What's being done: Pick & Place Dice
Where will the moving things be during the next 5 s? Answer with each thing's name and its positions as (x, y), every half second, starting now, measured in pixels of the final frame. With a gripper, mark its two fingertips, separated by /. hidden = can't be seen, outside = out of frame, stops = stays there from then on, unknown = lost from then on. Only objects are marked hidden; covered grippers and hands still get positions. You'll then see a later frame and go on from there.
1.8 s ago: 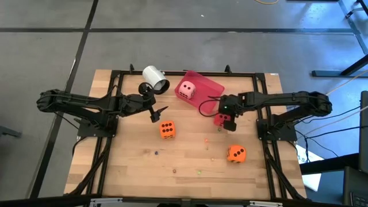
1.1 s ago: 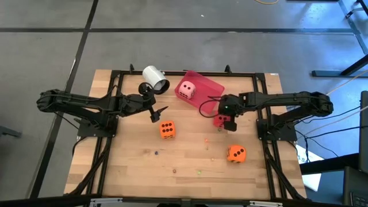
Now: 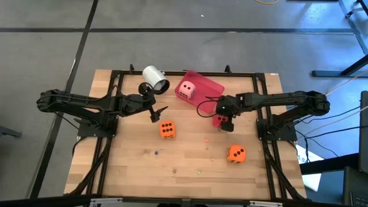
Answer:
red die: (220, 120) (220, 120) (219, 120) (205, 118) (196, 93) (198, 77) (197, 75) (198, 73) (197, 74) (195, 80) (196, 84)
robot's right gripper: (221, 125)/(223, 111) (221, 125)/(222, 112) (219, 125)/(220, 113) (205, 122)/(205, 110) (199, 89)/(206, 76) (196, 84)/(202, 73) (196, 83)/(203, 72) (198, 80)/(205, 69) (197, 82)/(204, 71) (195, 89)/(200, 77) (197, 90)/(202, 79)

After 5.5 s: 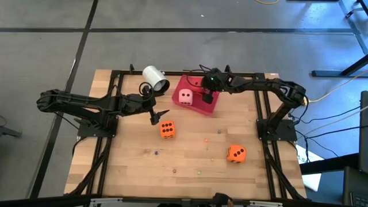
robot's left gripper: (164, 94)/(169, 109) (164, 94)/(169, 109) (164, 94)/(169, 109) (164, 94)/(169, 109) (165, 85)/(173, 99) (161, 80)/(172, 92) (171, 88)/(178, 101) (179, 97)/(181, 104) (194, 99)/(194, 100) (198, 93)/(198, 93) (195, 92)/(195, 92)

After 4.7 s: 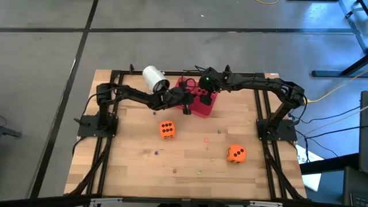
robot's left gripper: (195, 92)/(195, 92) (197, 93)/(197, 93) (197, 92)/(197, 92) (193, 89)/(193, 89) (194, 89)/(194, 89) (186, 87)/(186, 87) (187, 85)/(187, 85) (186, 91)/(186, 91) (188, 95)/(188, 95) (187, 101)/(187, 101) (183, 102)/(183, 102)
robot's right gripper: (199, 97)/(204, 84) (199, 99)/(203, 87) (196, 98)/(199, 85) (194, 95)/(196, 82) (194, 94)/(197, 81) (204, 94)/(206, 87) (207, 93)/(208, 93) (206, 99)/(206, 99) (202, 97)/(202, 97) (199, 93)/(199, 93) (199, 93)/(199, 93)

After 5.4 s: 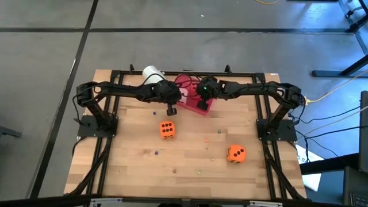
red die: (195, 89) (194, 89) (195, 89) (195, 88) (195, 88) (195, 88) (195, 88) (195, 88) (194, 88) (191, 85) (187, 82)
robot's left gripper: (178, 99)/(178, 99) (187, 92)/(187, 92) (182, 94)/(182, 94) (178, 98)/(178, 98) stops
robot's right gripper: (199, 93)/(199, 93) (199, 93)/(199, 93) (196, 90)/(196, 90) (196, 91)/(196, 91) (198, 93)/(198, 92) (196, 96)/(196, 96) (193, 97)/(193, 96) (191, 91)/(191, 91) (199, 91)/(199, 91) (203, 91)/(203, 91) (197, 92)/(197, 92)

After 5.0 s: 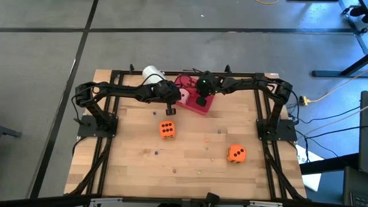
robot's left gripper: (178, 97)/(178, 98) (179, 98)/(179, 98) (182, 98)/(182, 98) (182, 97)/(182, 98) (182, 98)/(182, 98) (182, 98)/(182, 98) (182, 99)/(182, 99) (180, 99)/(180, 99) (171, 92)/(171, 92) (166, 88)/(166, 88) (165, 89)/(165, 89)
robot's right gripper: (197, 92)/(197, 92) (193, 87)/(193, 87) (196, 92)/(196, 92) (193, 86)/(193, 86) (198, 89)/(198, 89) (192, 86)/(192, 85) (192, 86)/(192, 86) (192, 98)/(192, 97) (188, 98)/(188, 98) stops

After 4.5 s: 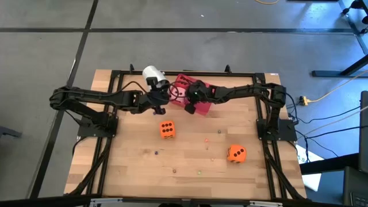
robot's left gripper: (166, 88)/(166, 88) (165, 89)/(165, 89) (166, 89)/(166, 89) (169, 95)/(170, 95) (171, 99)/(171, 99) (168, 100)/(168, 103) (170, 100)/(171, 108) (176, 101)/(176, 110) (173, 94)/(174, 103) (177, 95)/(178, 104) (175, 96)/(177, 106)
robot's right gripper: (186, 97)/(186, 97) (187, 99)/(187, 99) (186, 95)/(186, 95) (186, 96)/(186, 96) (191, 93)/(191, 93) (202, 83)/(202, 83) (200, 92)/(200, 92) (210, 92)/(210, 92) (223, 94)/(223, 94) stops

